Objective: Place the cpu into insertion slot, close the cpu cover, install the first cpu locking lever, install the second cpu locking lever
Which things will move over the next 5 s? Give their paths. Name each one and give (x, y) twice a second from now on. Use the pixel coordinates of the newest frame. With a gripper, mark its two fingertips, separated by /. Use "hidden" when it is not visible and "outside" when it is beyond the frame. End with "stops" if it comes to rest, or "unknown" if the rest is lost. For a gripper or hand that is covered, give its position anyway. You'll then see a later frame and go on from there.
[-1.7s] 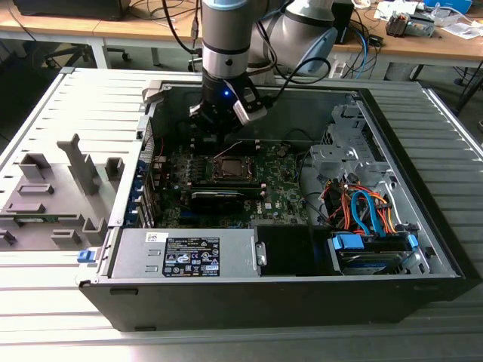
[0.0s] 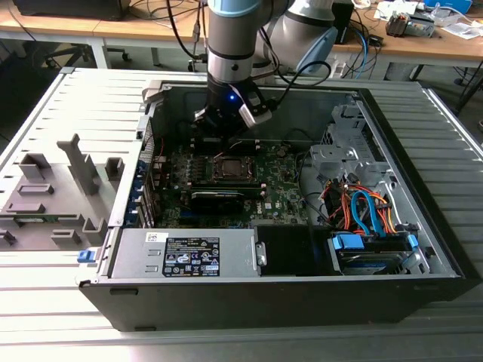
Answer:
gripper: (224, 149)/(224, 149) (227, 151)/(227, 151) (230, 152)/(230, 152) (232, 153)/(232, 154) (235, 155)/(235, 155) (237, 156)/(237, 156) stops

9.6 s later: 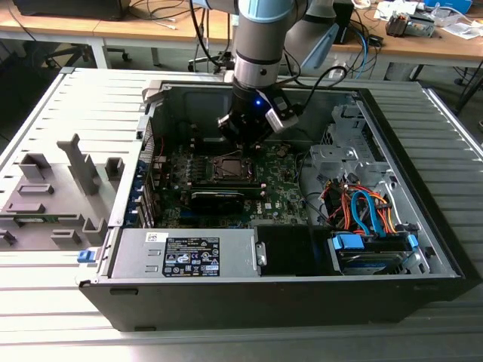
gripper: (244, 156)/(244, 156) (243, 155)/(243, 155) (243, 148)/(243, 148) (244, 138)/(244, 138) (240, 136)/(240, 136) (232, 134)/(232, 134) (229, 137)/(229, 137) (228, 140)/(227, 140) (226, 143)/(226, 143) (226, 146)/(225, 146) (223, 147)/(223, 147)

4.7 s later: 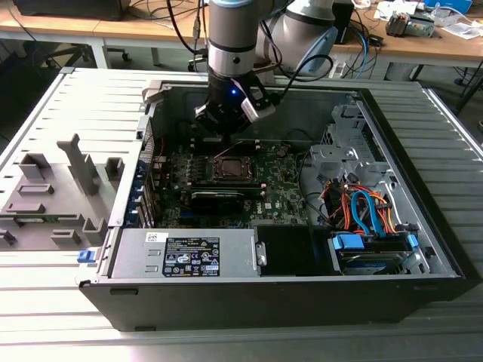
gripper: (225, 147)/(225, 147) (222, 148)/(222, 148) (222, 149)/(222, 149) (222, 149)/(222, 149) (222, 149)/(222, 150) (222, 151)/(222, 151) (223, 152)/(223, 152) (224, 154)/(224, 154) (227, 154)/(227, 154) (229, 154)/(229, 154) (231, 156)/(231, 156)

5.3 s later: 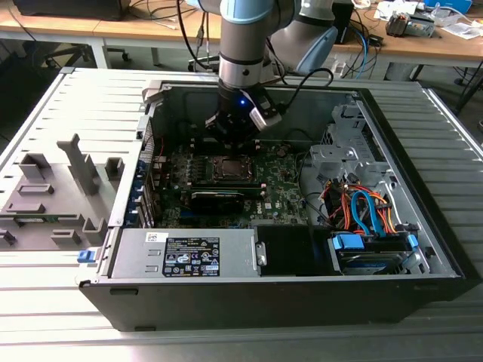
gripper: (233, 157)/(233, 157) (235, 157)/(234, 158) (236, 158)/(235, 158) (238, 158)/(238, 158) (240, 159)/(240, 159) (243, 159)/(243, 159) (243, 158)/(243, 158) (243, 158)/(243, 158) (243, 156)/(243, 156) stops

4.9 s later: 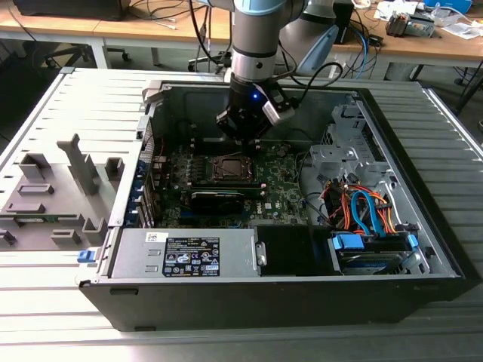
gripper: (243, 153)/(242, 153) (235, 153)/(235, 153) (232, 152)/(232, 152) (232, 151)/(232, 151) (232, 152)/(232, 152) (232, 153)/(232, 153) (234, 153)/(233, 153) (235, 154)/(234, 154) stops

